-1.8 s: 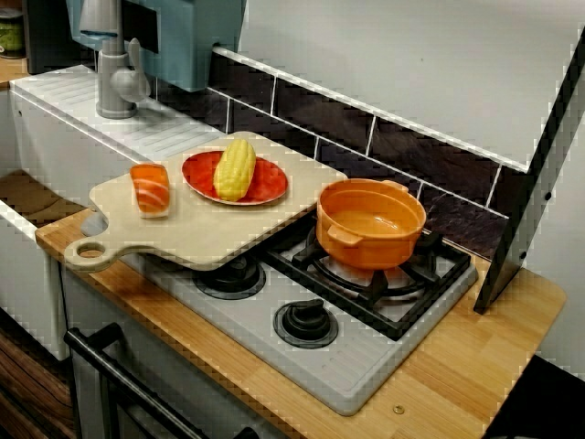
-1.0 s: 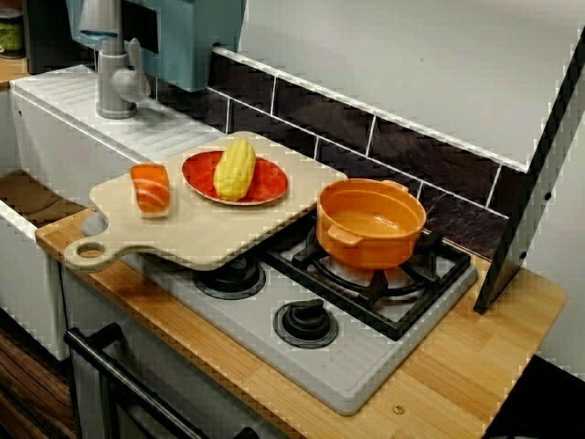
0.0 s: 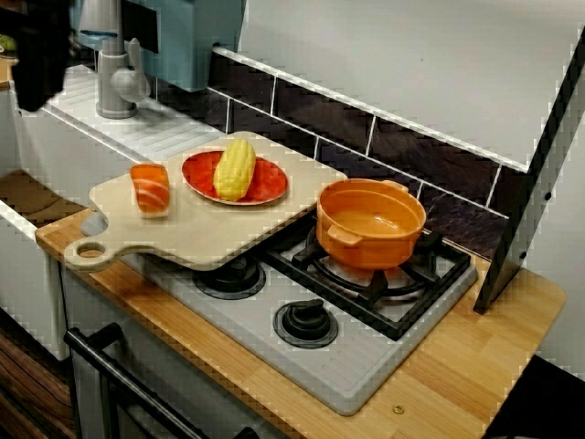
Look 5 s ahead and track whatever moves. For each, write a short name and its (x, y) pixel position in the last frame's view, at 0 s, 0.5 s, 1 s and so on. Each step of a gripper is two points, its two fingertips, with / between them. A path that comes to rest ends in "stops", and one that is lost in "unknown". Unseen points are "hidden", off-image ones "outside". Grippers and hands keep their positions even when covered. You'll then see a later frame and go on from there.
black robot gripper: (0, 92)/(29, 110) (31, 102)/(84, 117) (59, 115)/(126, 129) (84, 135)/(150, 148) (109, 156)/(174, 166) (127, 174)/(191, 183) (117, 183)/(182, 191) (110, 184)/(175, 191) (111, 187)/(172, 194) (114, 193)/(169, 200) (117, 199)/(165, 206)

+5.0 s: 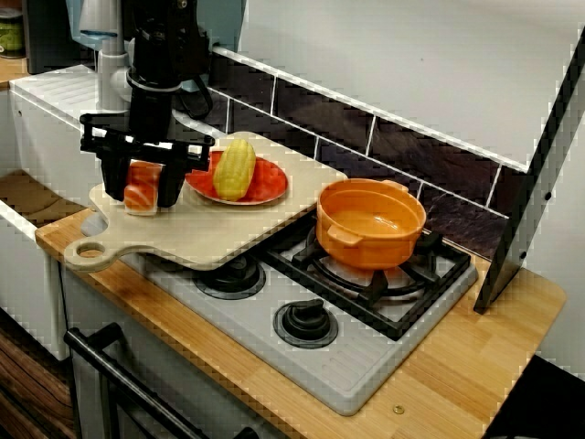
salmon sushi toy: (143, 187) (150, 163) (173, 142) (219, 125) (265, 109) (299, 115) (333, 121) (367, 128) (368, 146) (362, 168) (359, 187)
black robot gripper: (117, 199)/(165, 206) (124, 172)/(171, 181) (148, 149)/(193, 159) (196, 131)/(237, 144) (244, 114)/(282, 129) (277, 119)/(316, 136) (311, 125)/(350, 143) (344, 130)/(384, 150) (346, 148)/(384, 169) (339, 169)/(375, 192) (326, 175)/(363, 200)

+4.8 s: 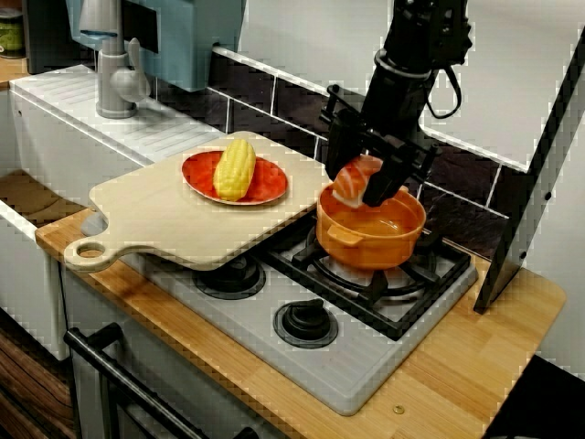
salmon sushi toy: (357, 181) (362, 196) (367, 211) (368, 217) stops
black robot gripper: (335, 181)/(370, 205) (311, 167)/(352, 192) (286, 153)/(334, 180) (270, 144)/(313, 166) (259, 138)/(289, 153) (249, 132)/(265, 139) (247, 136)/(255, 139) (258, 156)/(267, 160) (260, 165)/(269, 168) (266, 177)/(275, 180) (261, 181)/(270, 185)

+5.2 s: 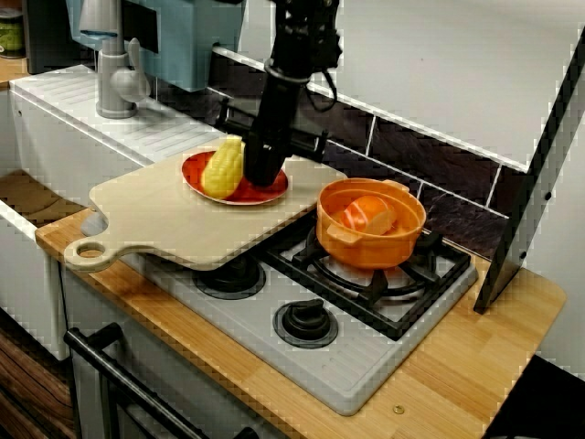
yellow corn cob: (225, 168) (210, 165) (203, 163) (198, 161) (193, 158) (186, 155) (181, 153) (181, 154) (184, 155) stops
red plate: (235, 178) (233, 178) (229, 177) (225, 175) (220, 173) (215, 171) (208, 169) stops
black robot gripper: (255, 183)/(264, 187) (236, 191)/(245, 194) (229, 189)/(238, 193) (225, 188)/(234, 191) (219, 184)/(229, 187) (212, 179)/(221, 181) (207, 175)/(221, 179) (206, 170)/(233, 178) (216, 172)/(260, 188) (227, 171)/(278, 193) (236, 164)/(289, 187)

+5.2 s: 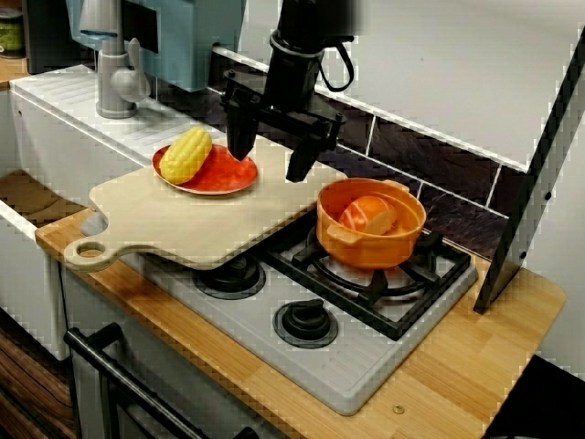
black robot gripper: (239, 159)/(293, 181) (221, 171)/(275, 191) (190, 159)/(246, 176) (151, 121)/(208, 135) (144, 127)/(199, 142) (140, 129)/(194, 144) (144, 132)/(200, 145) (154, 135)/(209, 146) (161, 141)/(216, 152) (163, 150)/(217, 160) (162, 157)/(214, 167)

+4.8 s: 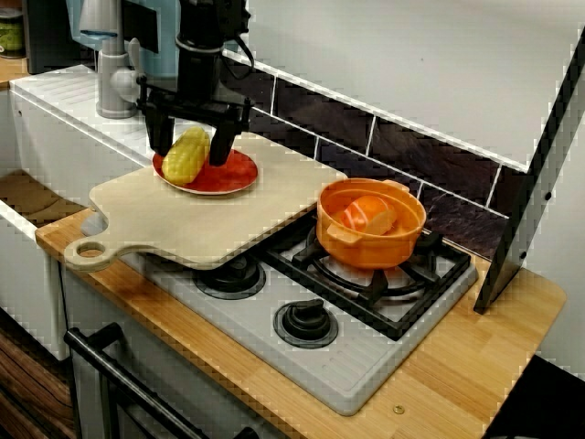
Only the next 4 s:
yellow corn cob: (186, 156) (188, 158) (187, 157) (188, 154) (204, 134) (230, 125) (264, 128) (293, 142) (322, 155)
black robot gripper: (162, 155)/(216, 166) (163, 159)/(212, 169) (166, 159)/(207, 169) (167, 156)/(208, 165) (182, 136)/(223, 145) (209, 126)/(250, 136) (244, 127)/(283, 139) (275, 140)/(313, 156) (303, 151)/(342, 171)

